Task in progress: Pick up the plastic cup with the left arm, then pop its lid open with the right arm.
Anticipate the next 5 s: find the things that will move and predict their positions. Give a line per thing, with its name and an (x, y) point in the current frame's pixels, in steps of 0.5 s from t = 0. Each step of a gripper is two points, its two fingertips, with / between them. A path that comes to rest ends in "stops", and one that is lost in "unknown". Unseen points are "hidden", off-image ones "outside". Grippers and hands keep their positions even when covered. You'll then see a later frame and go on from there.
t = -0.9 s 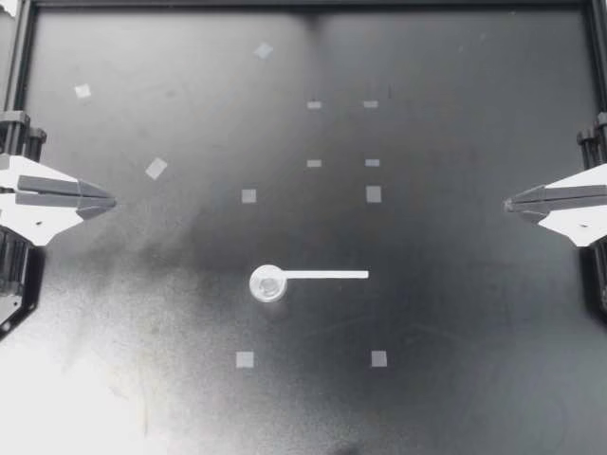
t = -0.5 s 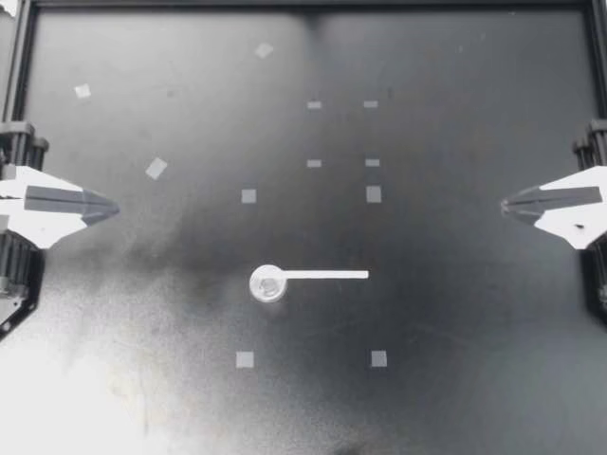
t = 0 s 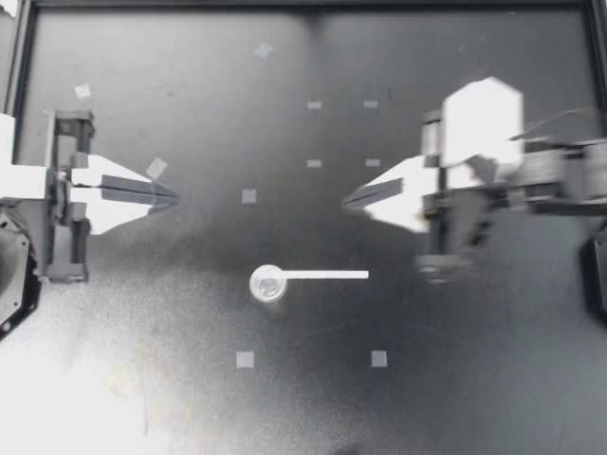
clear plastic cup: (268, 283) (268, 283) (268, 283) (268, 283) (268, 283) (268, 283) (269, 283) (271, 281) (272, 280) (252, 256) (250, 241)
clear round plastic lid: (267, 283) (267, 283) (267, 283) (267, 283) (267, 283) (267, 283) (270, 283) (275, 281) (280, 280) (255, 255) (249, 240)
left gripper: (180, 197)/(179, 201) (188, 215)/(187, 221) (200, 212)/(206, 246) (238, 249)/(236, 286) (248, 261)/(246, 299) (255, 268)/(254, 306) (260, 268)/(260, 305) (264, 268)/(266, 301) (268, 268)/(271, 297) (257, 241)/(257, 275) (256, 226)/(255, 263)
right gripper: (342, 201)/(343, 205) (290, 244)/(291, 247) (283, 253)/(285, 257) (275, 265)/(277, 269) (272, 276)/(274, 280) (271, 282)/(273, 286) (273, 283)/(275, 287) (277, 284)/(279, 287) (280, 284)/(282, 288) (300, 274)/(302, 279) (289, 249)/(291, 256)

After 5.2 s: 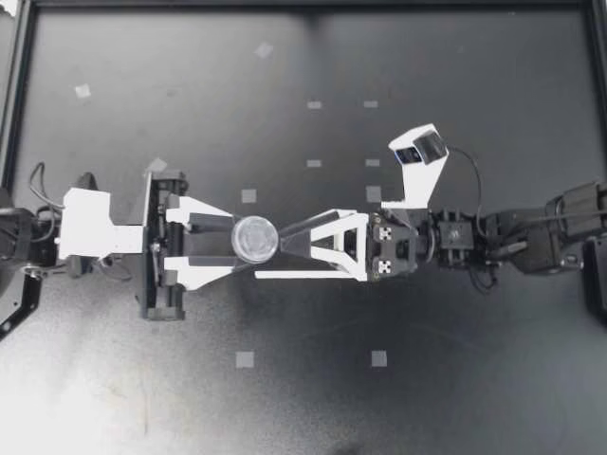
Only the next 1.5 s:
clear round plastic lid: (254, 239) (210, 249) (168, 289) (127, 329)
right gripper: (276, 237)/(278, 244) (317, 215)/(347, 238) (311, 215)/(329, 250) (304, 214)/(310, 262)

